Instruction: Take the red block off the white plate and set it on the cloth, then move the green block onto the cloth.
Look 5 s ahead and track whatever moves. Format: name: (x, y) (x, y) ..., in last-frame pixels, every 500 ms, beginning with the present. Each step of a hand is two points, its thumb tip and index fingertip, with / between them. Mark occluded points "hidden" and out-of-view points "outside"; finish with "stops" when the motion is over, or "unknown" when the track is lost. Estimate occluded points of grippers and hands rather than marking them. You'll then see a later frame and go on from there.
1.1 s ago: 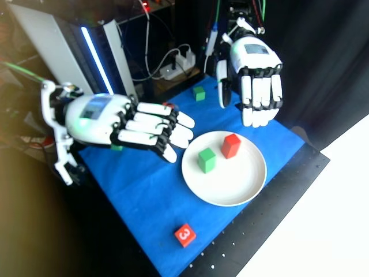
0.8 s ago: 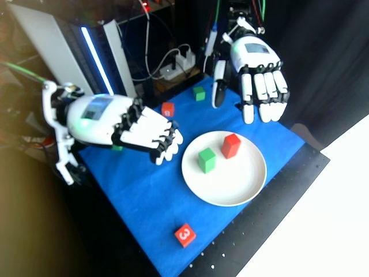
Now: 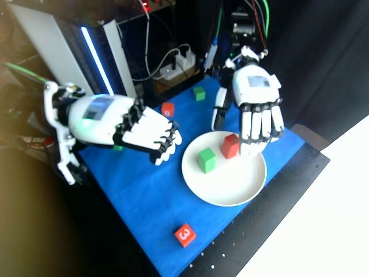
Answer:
red rectangular block: (231, 146) (228, 144) (232, 130) (219, 107) (204, 100) (200, 106) (197, 109) stops
left robot hand: (159, 128)/(180, 142) (159, 128)/(178, 143) (159, 128)/(178, 143) (159, 128)/(178, 144) (159, 128)/(180, 144) (159, 128)/(180, 144) (159, 129)/(180, 145) (165, 135)/(186, 149) (194, 139)/(217, 144) (201, 146)/(224, 151) (208, 153)/(231, 158)
right robot hand: (216, 129)/(244, 155) (224, 138)/(238, 149) (229, 122)/(236, 138) (216, 94)/(220, 110) (201, 89)/(205, 104) (197, 98)/(202, 111) (189, 96)/(211, 117) (198, 86)/(231, 106) (205, 81)/(239, 100) stops

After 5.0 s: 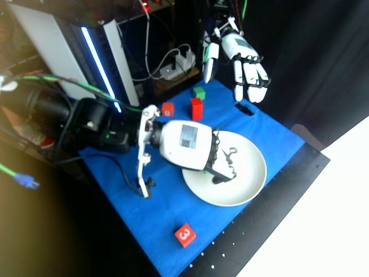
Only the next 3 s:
green rectangular block: hidden hidden hidden hidden (169, 129) (156, 142) (155, 151)
left robot hand: (208, 153)/(231, 158) (204, 152)/(222, 157) (200, 135)/(218, 137) (187, 111)/(206, 112) (161, 119)/(179, 122) (149, 130)/(167, 133) (150, 128)/(176, 132)
right robot hand: (206, 82)/(239, 101) (207, 83)/(239, 101) (209, 82)/(240, 100) (211, 81)/(242, 98) stops

